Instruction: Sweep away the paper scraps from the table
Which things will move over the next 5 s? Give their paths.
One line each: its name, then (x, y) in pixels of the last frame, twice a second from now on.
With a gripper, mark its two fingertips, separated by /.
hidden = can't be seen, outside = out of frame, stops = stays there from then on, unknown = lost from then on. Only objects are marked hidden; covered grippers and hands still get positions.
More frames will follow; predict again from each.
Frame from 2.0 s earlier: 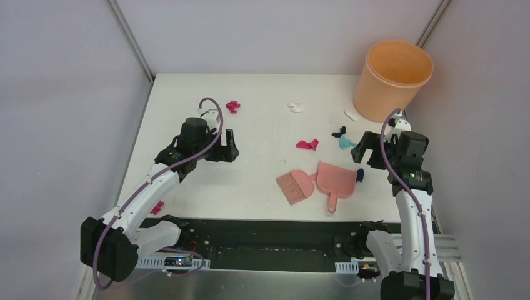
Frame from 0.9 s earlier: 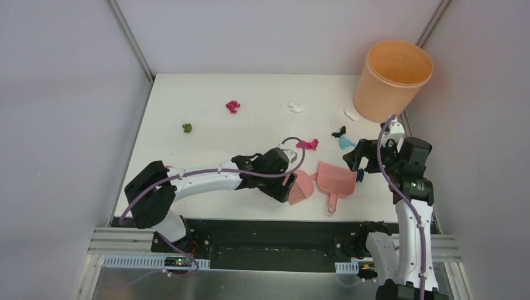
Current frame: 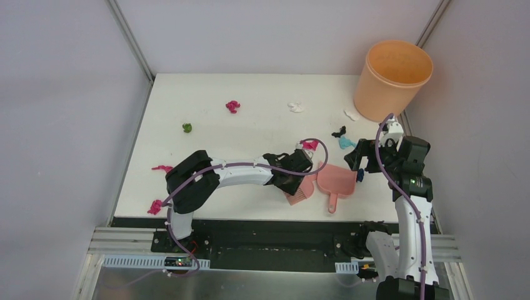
pink hand brush: (299, 186) (296, 183) (288, 177) (297, 178) (306, 179) (312, 179) (311, 178) (311, 177) (311, 177) (308, 189) (308, 192)
robot's left gripper: (288, 188)/(294, 191) (284, 188)/(284, 189) (275, 183)/(276, 184) (292, 196)/(293, 196) (293, 185)/(294, 185) (294, 185)/(295, 186) (294, 183)/(294, 183) (293, 182)/(293, 182) (292, 179)/(299, 192) (289, 152)/(301, 172) (302, 180)/(304, 189)
robot's right gripper: (346, 156)/(367, 155) (343, 158)/(364, 156) (328, 154)/(342, 153) (318, 158)/(328, 164) (318, 161)/(328, 167) (318, 161)/(322, 167) (320, 166)/(321, 167) (321, 166)/(323, 167) (322, 167)/(323, 167) (321, 177)/(321, 176) (323, 182)/(323, 182)

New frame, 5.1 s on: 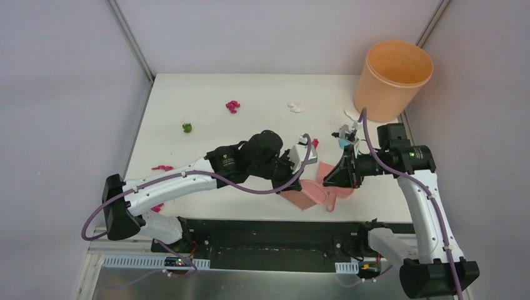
pink hand brush: (308, 193) (305, 200) (304, 205) (304, 205) (304, 202) (304, 198) (306, 194) (324, 174) (356, 141) (364, 135) (366, 133)
robot's left gripper: (302, 186)/(302, 187) (301, 192)/(301, 194) (301, 199)/(301, 200) (301, 198)/(301, 200) (300, 195)/(300, 197) (301, 192)/(301, 193) (300, 190)/(300, 191) (283, 165)/(295, 179) (324, 198)/(339, 211) (326, 197)/(342, 208) (322, 197)/(332, 204)
robot's right gripper: (323, 182)/(324, 181) (331, 188)/(332, 178) (333, 191)/(334, 180) (330, 193)/(330, 181) (330, 194)/(330, 183) (330, 192)/(330, 185) (329, 189)/(329, 188) (339, 168)/(340, 168) (368, 148)/(369, 148) (382, 146)/(383, 146) (378, 147)/(379, 147)

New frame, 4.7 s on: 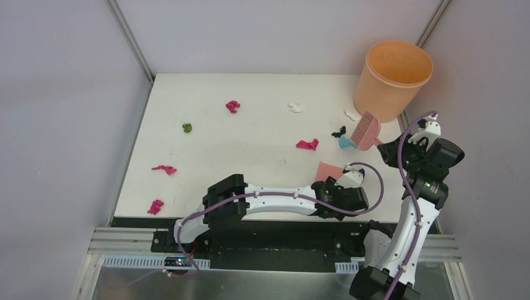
pink hand brush: (368, 133) (365, 133) (364, 133) (383, 141) (376, 127) hidden (351, 119) (343, 122) (332, 125) (302, 146) (309, 153)
pink dustpan: (335, 183) (338, 180) (328, 175) (288, 180) (280, 197) (283, 210) (283, 199) (275, 196) (275, 188) (284, 184) (285, 181)
magenta paper scrap: (307, 145) (307, 145) (307, 145) (307, 145) (307, 145) (307, 145) (307, 145) (302, 146) (301, 146) hidden (279, 180)
black paper scrap: (340, 132) (340, 132) (340, 132) (340, 132) (340, 132) (340, 132) (340, 132) (310, 163) stops
light blue paper scrap: (348, 143) (348, 143) (348, 143) (348, 143) (348, 143) (348, 143) (348, 143) (324, 165) stops
white paper scrap: (351, 114) (351, 114) (351, 114) (351, 114) (350, 114) (349, 114) hidden (313, 136) (313, 136) hidden (289, 178)
dark blue paper scrap: (360, 175) (373, 184) (378, 189) (378, 190) (378, 190) hidden hidden (378, 190) hidden hidden (378, 190)
robot's left gripper: (325, 199)/(338, 208) (325, 198)/(330, 202) (310, 195)/(314, 199) (258, 193)/(261, 198) (255, 206)/(258, 211) (257, 209)/(259, 214) (258, 200)/(261, 205) (250, 196)/(253, 201) (253, 191)/(256, 195) (262, 187)/(265, 192) (261, 184)/(265, 188)
robot's right gripper: (380, 145)/(381, 146) (377, 147)/(378, 147) (377, 147)/(378, 148) (396, 142)/(397, 142) (382, 142)/(383, 141) (358, 104)/(358, 104) (350, 115)/(351, 115) (348, 121)/(349, 120) (335, 116)/(336, 116) (307, 139)/(308, 138) (319, 142)/(319, 141)

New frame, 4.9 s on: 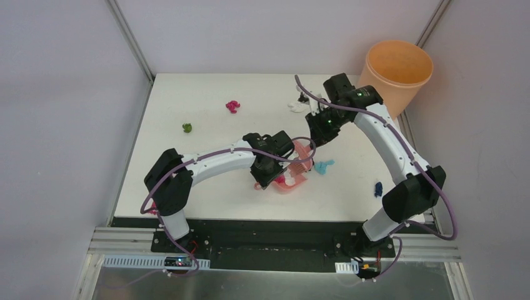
pink hand brush: (303, 156) (351, 135) (330, 153) (323, 162) (365, 151) (381, 152) (357, 134) (337, 127) (328, 145) (333, 154) (362, 104)
pink dustpan: (285, 180) (284, 187) (287, 190) (296, 185) (305, 174) (324, 153) (304, 167) (297, 176) (303, 171) (307, 169) (310, 173)
black paper scrap: (309, 165) (309, 165) (309, 165) hidden hidden hidden (318, 134) (318, 135) hidden hidden (319, 162)
light blue paper scrap: (323, 167) (323, 167) (318, 168) (304, 177) (314, 167) (333, 143) (312, 159) (305, 168) (311, 166) (315, 167) (319, 170)
white paper scrap: (289, 177) (291, 184) (298, 184) (296, 188) (304, 178) (323, 159) (303, 171) (296, 179) (301, 175) (303, 173) (306, 177)
robot's left gripper: (262, 183)/(266, 187) (259, 189)/(262, 193) (262, 193)/(265, 197) (273, 188)/(276, 192) (280, 179)/(284, 183) (300, 159)/(304, 163) (274, 176)/(277, 181) (273, 180)/(276, 184) (281, 174)/(284, 178) (282, 175)/(286, 179) (285, 178)/(288, 182)
robot's right gripper: (313, 146)/(313, 146) (353, 130)/(354, 130) (336, 148)/(336, 147) (329, 154)/(330, 153) (374, 147)/(375, 147) (392, 152)/(393, 152) (362, 138)/(363, 137) (344, 123)/(344, 122) (331, 137)/(331, 137) (344, 148)/(345, 148) (365, 111)/(366, 111)

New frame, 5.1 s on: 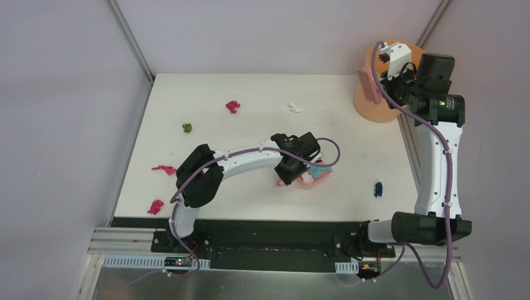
pink hand brush: (372, 85) (396, 57) (393, 66) (385, 80) (369, 96) (401, 79) (384, 143) (360, 170) (350, 171) stops
pink dustpan: (311, 174) (313, 183) (314, 186) (315, 188) (311, 182) (317, 157) (342, 118) (349, 90) (356, 60) (362, 62) (367, 82)
orange bin: (393, 80) (393, 80) (391, 86) (390, 91) (378, 104) (375, 108) stops
magenta paper scrap: hidden hidden hidden hidden hidden hidden hidden hidden (345, 59) (352, 63) (361, 80)
black paper scrap: (319, 162) (320, 170) (321, 173) (322, 175) (320, 169) hidden hidden hidden (348, 54) hidden (321, 155)
light blue paper scrap: (320, 171) (323, 181) (323, 184) (324, 186) (320, 181) (326, 156) (351, 124) (361, 97) (373, 65) (376, 70) (374, 95)
white paper scrap: (307, 178) (309, 188) (310, 190) (310, 192) (307, 188) (313, 165) (337, 136) (349, 111) (360, 82) hidden hidden
robot's left gripper: (285, 180)/(288, 184) (286, 188)/(289, 192) (287, 193)/(290, 197) (288, 193)/(291, 198) (285, 190)/(288, 194) (286, 167)/(289, 172) (308, 134)/(313, 139) (320, 116)/(325, 120) (334, 88)/(339, 92) (333, 77)/(336, 82) (337, 80)/(337, 85)
robot's right gripper: (383, 93)/(385, 92) (409, 54)/(410, 54) (405, 73)/(406, 73) (396, 87)/(397, 87) (380, 102)/(381, 102) (421, 84)/(423, 84) (399, 162)/(401, 162) (372, 177)/(373, 177) (368, 179)/(370, 179) stops

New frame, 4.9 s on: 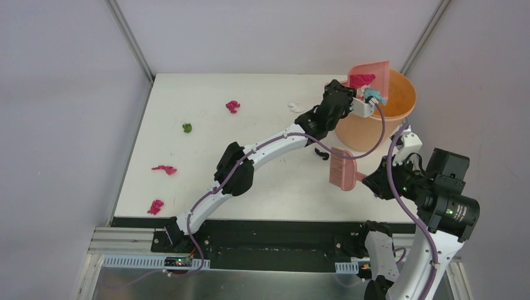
pink hand brush: (346, 170) (346, 171) (347, 170) (348, 168) (352, 161) (351, 157) (352, 156) (352, 156) (351, 148) (346, 153) (315, 142)
pink dustpan: (366, 83) (377, 77) (336, 51) (297, 55) (274, 175) (290, 184) (290, 187) (290, 187) (276, 176) (246, 156) (243, 157)
black paper scrap: (321, 154) (320, 158) (320, 158) (320, 158) (320, 158) (320, 158) (320, 158) (320, 158) (320, 158) (320, 158) (303, 161)
robot's left gripper: (336, 82)/(337, 86) (345, 69)/(344, 73) (328, 56)/(330, 61) (269, 87)/(274, 91) (248, 190)/(252, 194) (268, 205)/(272, 209) (262, 204)/(270, 212) (269, 203)/(273, 208) (259, 194)/(263, 198) (225, 174)/(230, 177) (224, 177)/(229, 180)
robot's right gripper: (365, 179)/(366, 179) (365, 179)/(366, 179) (366, 179)/(367, 179) (365, 179)/(366, 179) (367, 170)/(368, 170) (364, 170)/(365, 169) (365, 169)/(366, 169) (365, 169)/(366, 169) (374, 149)/(375, 148) (353, 152)/(353, 152) (320, 136)/(321, 136)

